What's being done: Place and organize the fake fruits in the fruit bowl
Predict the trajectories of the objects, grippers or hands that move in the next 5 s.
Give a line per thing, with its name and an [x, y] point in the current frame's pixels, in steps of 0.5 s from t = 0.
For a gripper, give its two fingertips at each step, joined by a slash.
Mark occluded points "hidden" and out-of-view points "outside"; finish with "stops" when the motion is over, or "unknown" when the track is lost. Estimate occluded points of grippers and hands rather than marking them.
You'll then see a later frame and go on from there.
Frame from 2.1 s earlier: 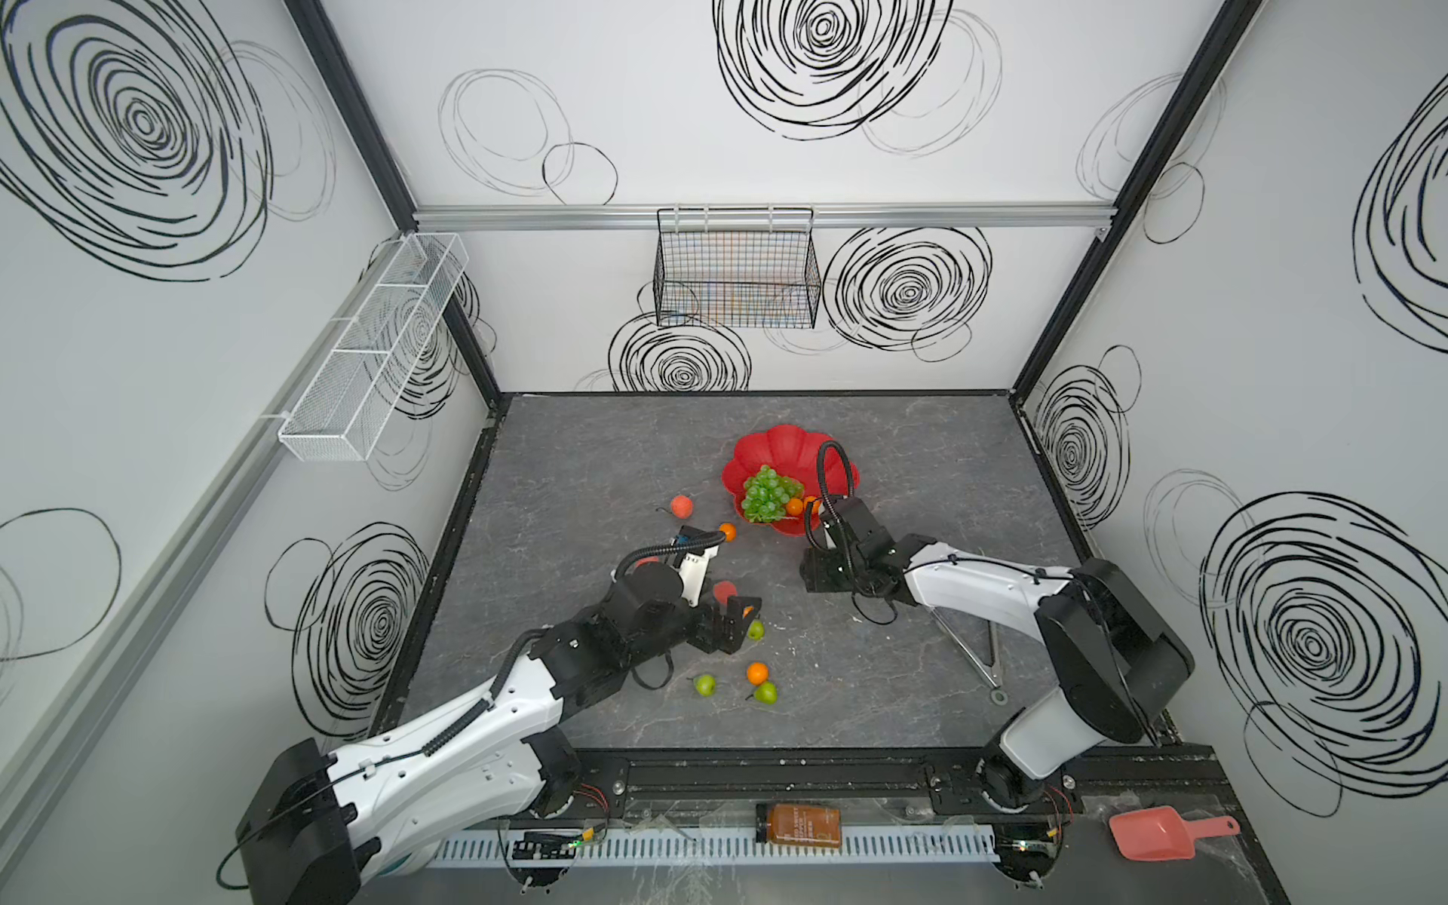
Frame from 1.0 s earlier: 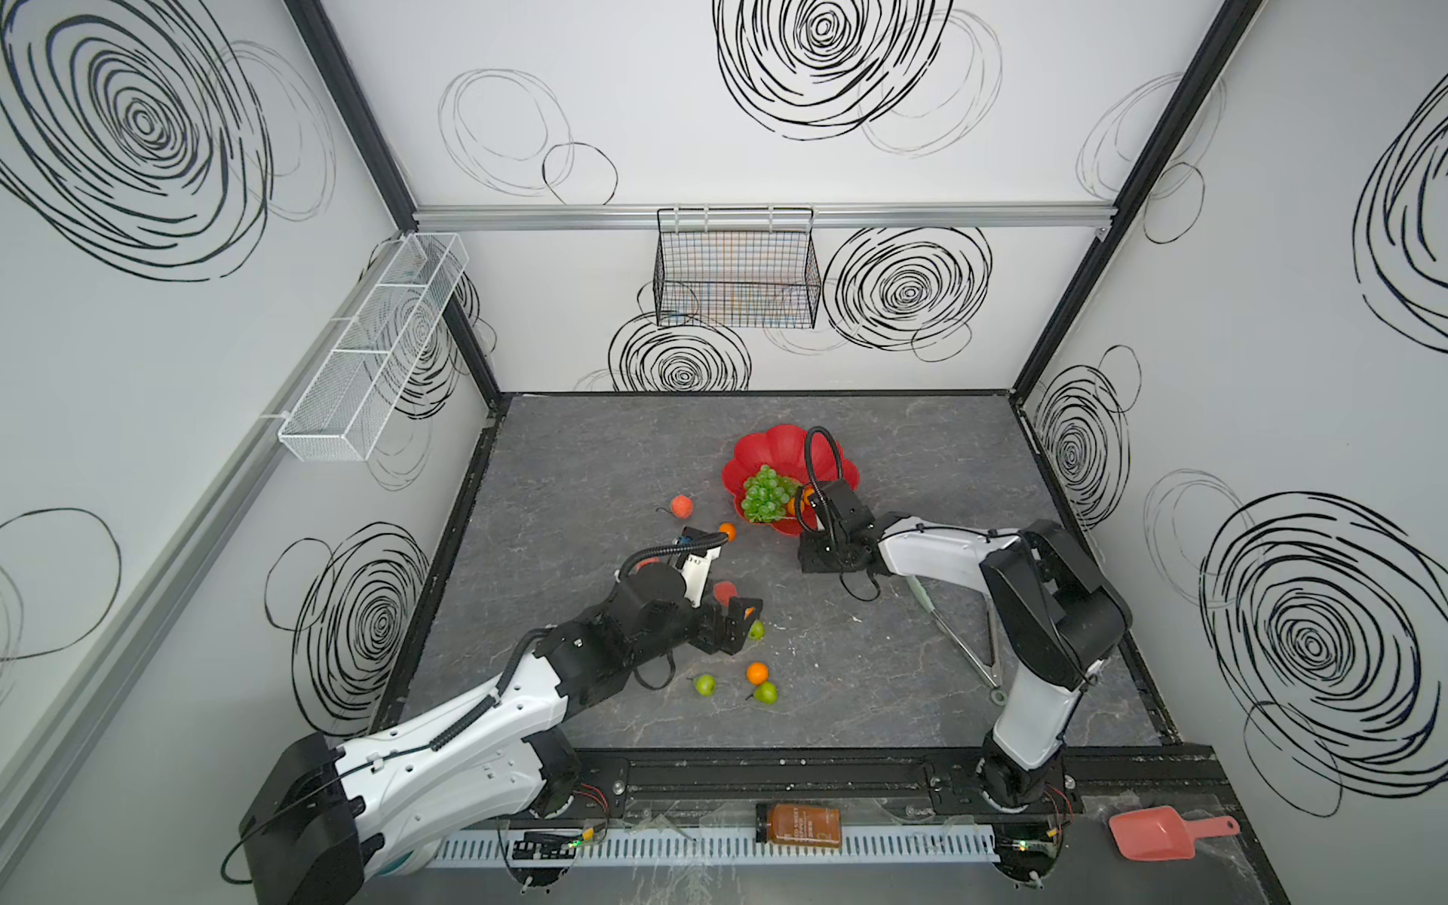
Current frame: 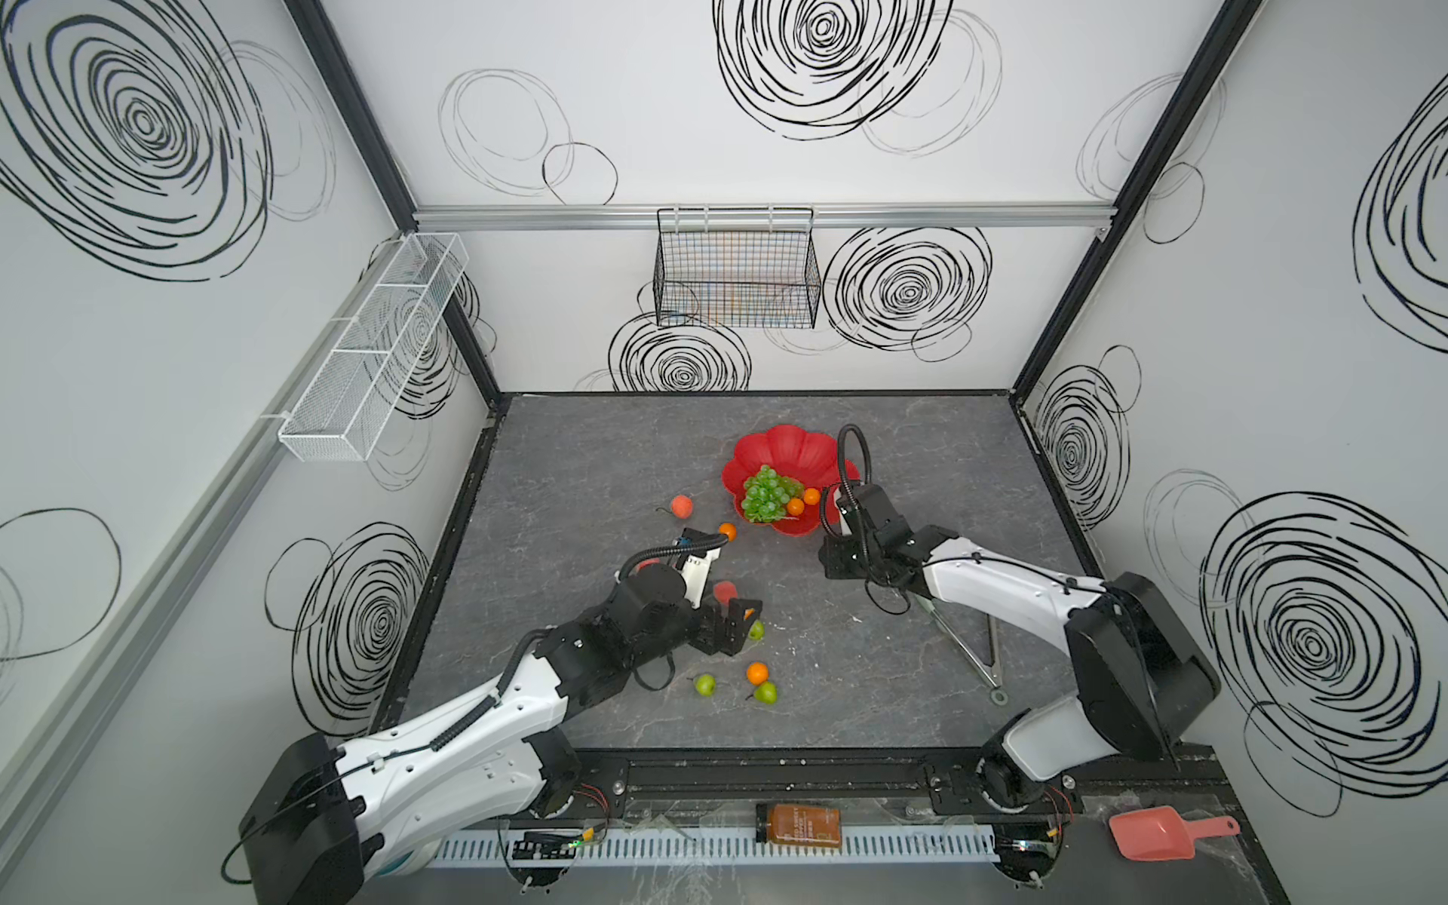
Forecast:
left gripper: [760, 602]/[738, 649] [759, 559]/[738, 603] [754, 520]/[734, 561] [738, 506]/[718, 548] [739, 509]/[720, 550] [724, 508]/[706, 549] [681, 506]/[665, 546] [646, 505]/[630, 543] [653, 506]/[636, 544] stops
right gripper: [828, 570]/[828, 552] [826, 535]/[826, 517] [822, 505]/[822, 487] [811, 510]/[811, 489] [810, 511]/[810, 485] [795, 516]/[794, 489] [748, 537]/[744, 509] [709, 554]/[702, 527] [711, 549]/[705, 525] stops

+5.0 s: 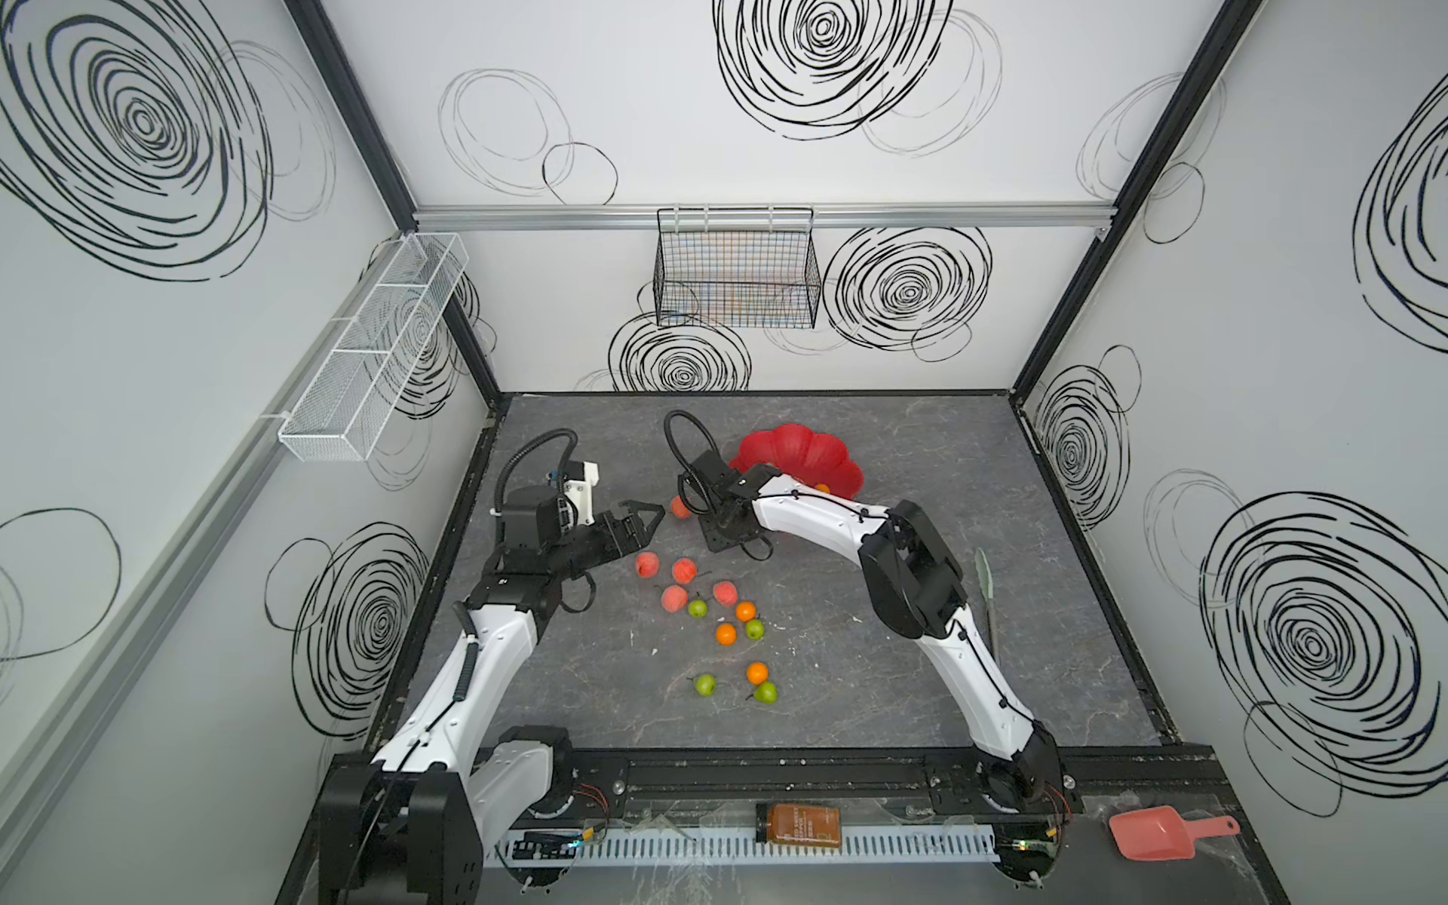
left gripper: [663, 507]/[645, 545] [667, 509]/[647, 548] [690, 525]/[670, 566] [722, 540]/[701, 582] [756, 535]/[735, 575] [777, 509]/[757, 547] [775, 501]/[754, 538] [771, 495]/[751, 532] [744, 500]/[726, 541] [717, 527]/[699, 570] [677, 532]/[664, 575]
right gripper: [715, 543]/[710, 525] [715, 543]/[710, 525] [728, 543]/[722, 525] [766, 548]/[760, 530] [805, 529]/[802, 511] [825, 508]/[823, 490] [816, 510]/[814, 492] [812, 511]/[810, 491] [817, 500]/[814, 475] [799, 518]/[796, 491] [762, 567]/[756, 542]

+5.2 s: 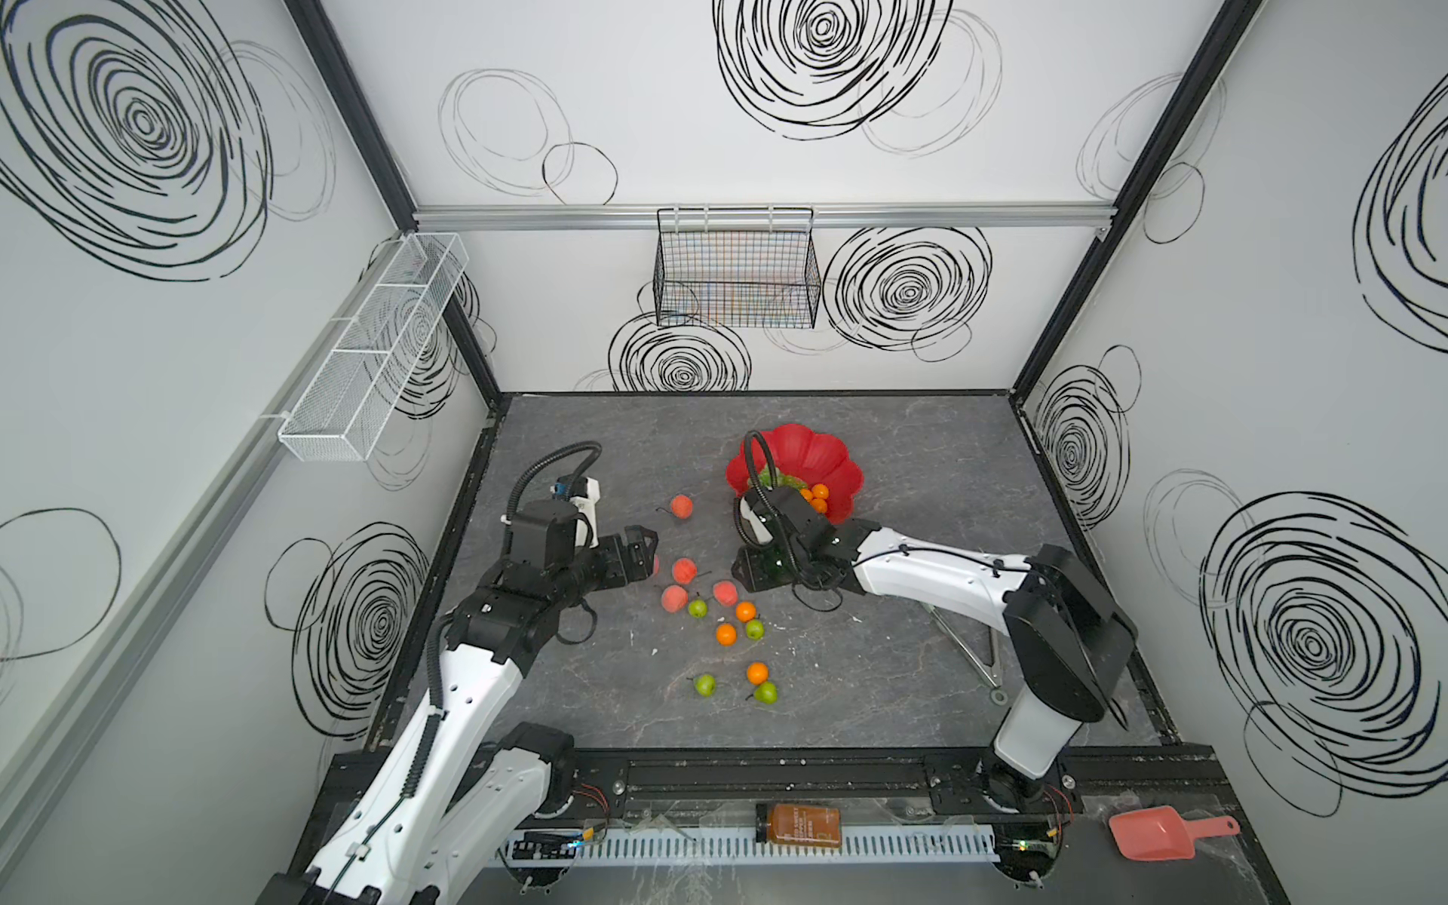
left gripper: [658, 534]/[647, 577] [652, 543]/[638, 581] [664, 554]/[651, 592] [677, 563]/[663, 602] [679, 561]/[665, 602] [679, 561]/[665, 602] [685, 561]/[670, 602] [723, 563]/[704, 603] [760, 537]/[742, 578] [751, 500]/[735, 537] [749, 492]/[731, 528]
right gripper: [744, 591]/[738, 566] [731, 602]/[722, 577] [737, 615]/[726, 590] [742, 627]/[731, 602] [744, 627]/[735, 608] [743, 626]/[734, 607] [745, 620]/[736, 602] [782, 580]/[776, 562] [806, 533]/[804, 515] [804, 515]/[802, 497] [799, 519]/[795, 497]

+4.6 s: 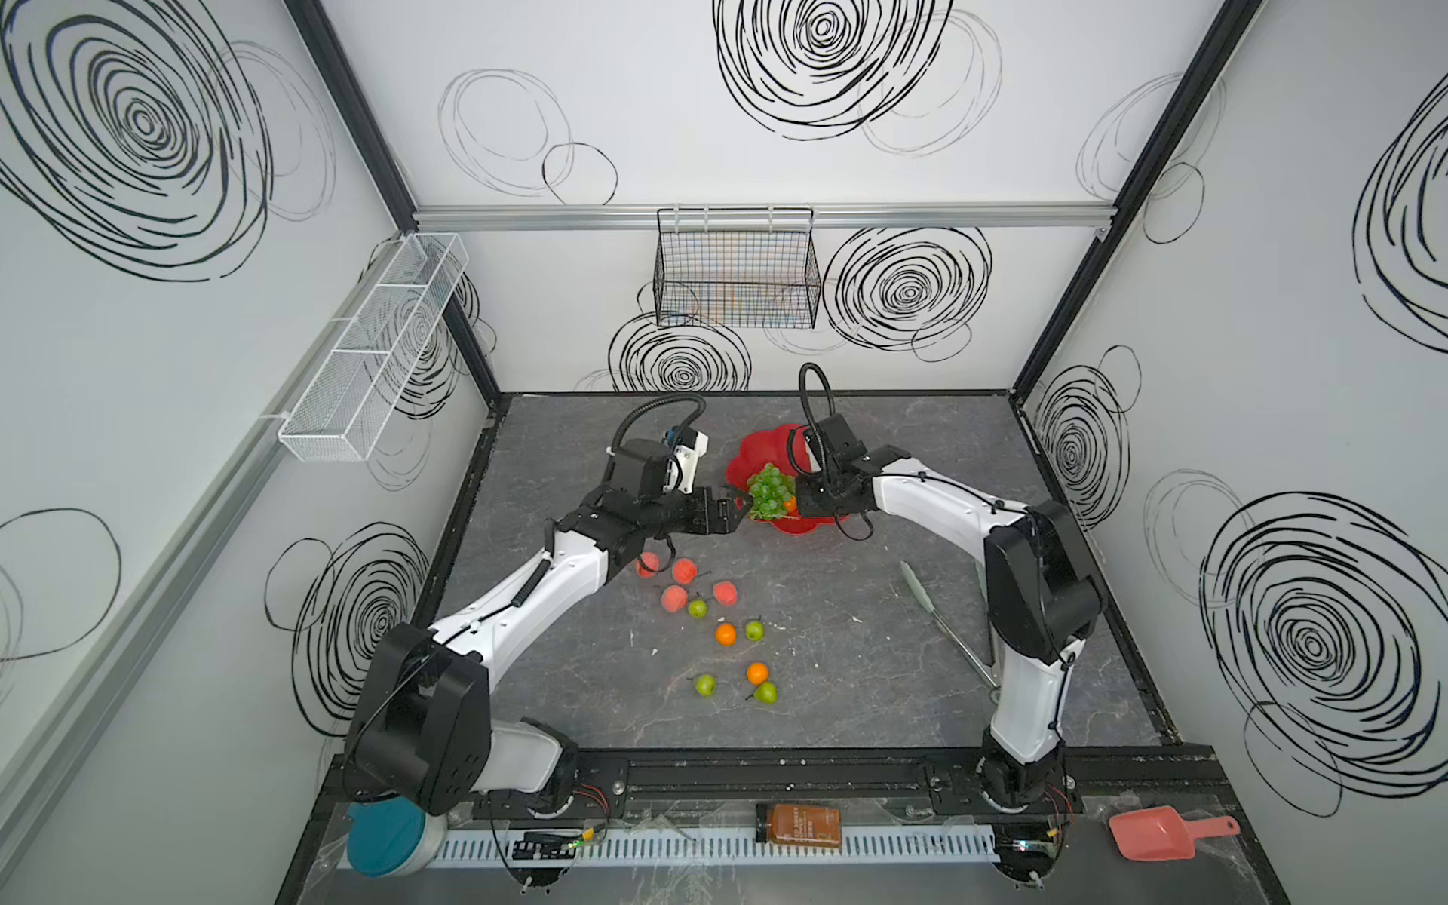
left gripper: [749, 495]/[733, 532] [749, 491]/[731, 527] [740, 509]/[722, 549] [732, 528]/[713, 571] [718, 544]/[701, 589] [696, 559]/[682, 601] [674, 573]/[663, 613] [661, 581]/[652, 620] stops
right gripper: [803, 514]/[801, 495] [799, 520]/[794, 498] [791, 533]/[785, 510] [783, 546]/[777, 522] [771, 567]/[763, 542] [752, 599]/[743, 575] [733, 630]/[723, 607] [722, 651]/[710, 627] stops

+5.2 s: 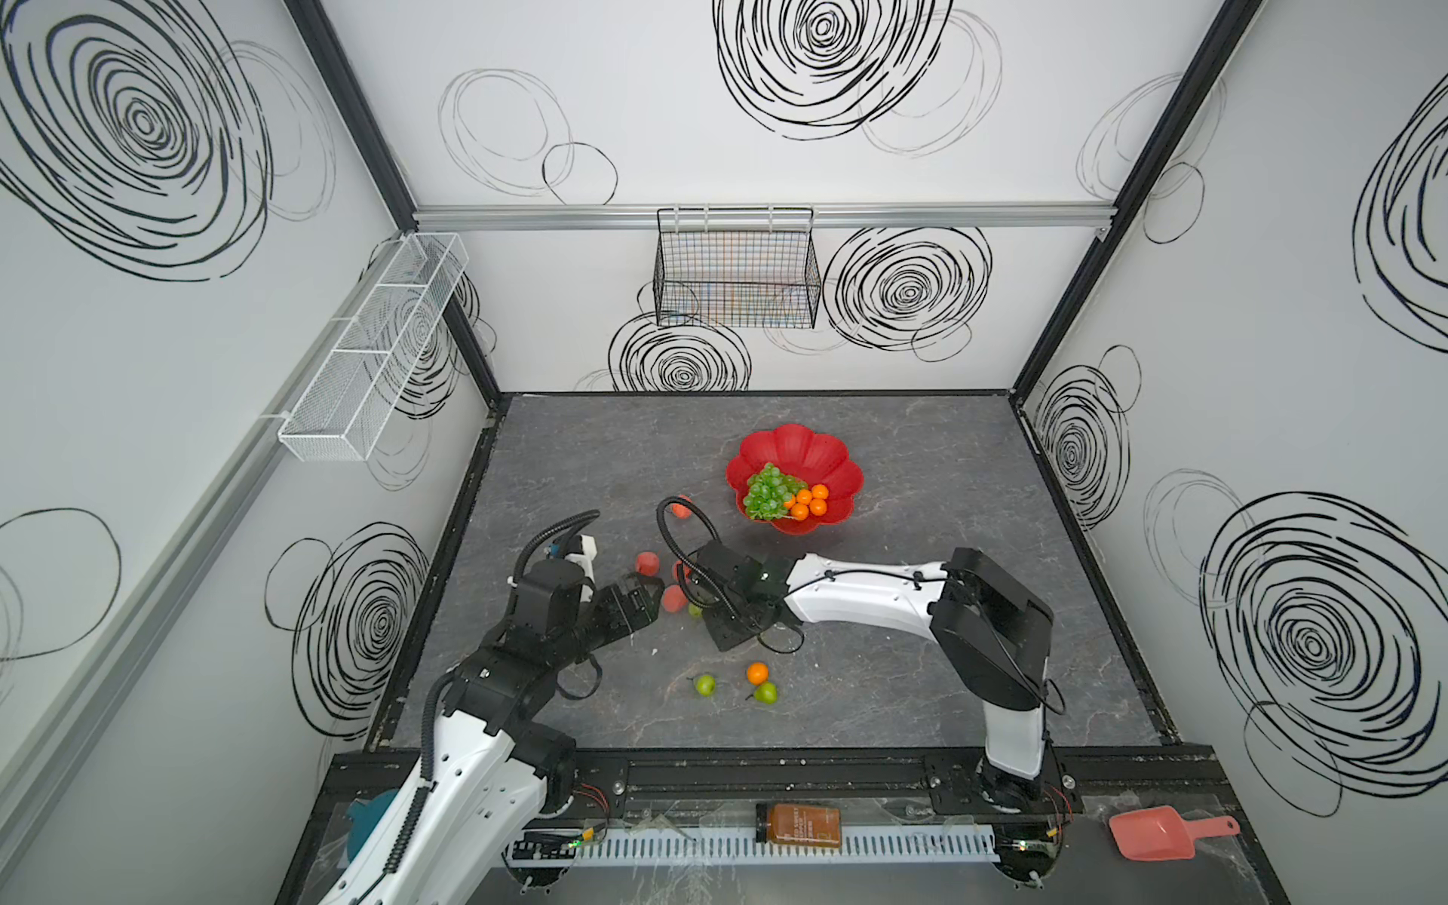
left gripper: [663, 579]/[654, 618] [674, 574]/[663, 615] [708, 579]/[690, 622] [751, 570]/[731, 613] [771, 559]/[751, 602] [768, 561]/[748, 604] [758, 568]/[738, 613] [748, 575]/[729, 619] [739, 584]/[721, 627] [730, 616]/[708, 659] [723, 641]/[699, 684]
right gripper: [724, 645]/[715, 629] [737, 624]/[728, 608] [760, 588]/[753, 570] [796, 557]/[792, 538] [810, 523]/[808, 505] [809, 514]/[806, 494] [805, 513]/[801, 490] [804, 510]/[800, 486] [802, 512]/[797, 487] [777, 594]/[768, 570] [758, 659]/[747, 634]

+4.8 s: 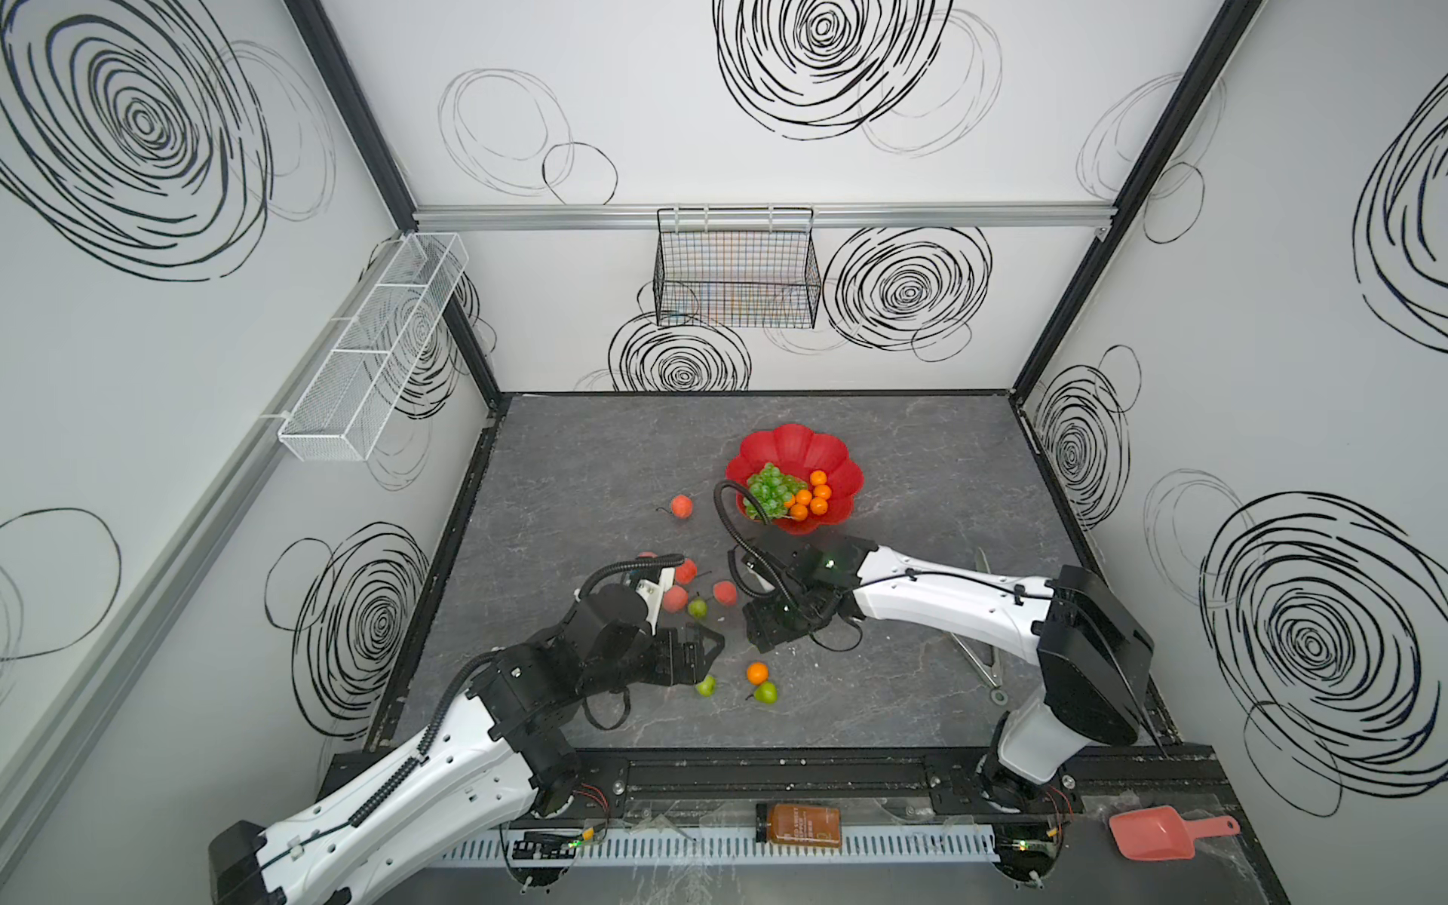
left gripper: [724, 638]/[699, 681] [721, 646]/[699, 689] [717, 641]/[696, 684] [716, 635]/[695, 678] [718, 625]/[697, 670] [720, 618]/[700, 663] [711, 622]/[693, 666] [702, 623]/[687, 667] [704, 619]/[688, 665] [708, 614]/[692, 660] [712, 608]/[696, 655]
right gripper: [760, 649]/[749, 624] [756, 675]/[744, 650] [754, 680]/[743, 658] [753, 680]/[742, 660] [752, 669]/[742, 650] [753, 659]/[744, 639] [746, 674]/[736, 651] [740, 687]/[730, 665] [746, 676]/[737, 656] [757, 654]/[748, 635] [768, 633]/[760, 614]

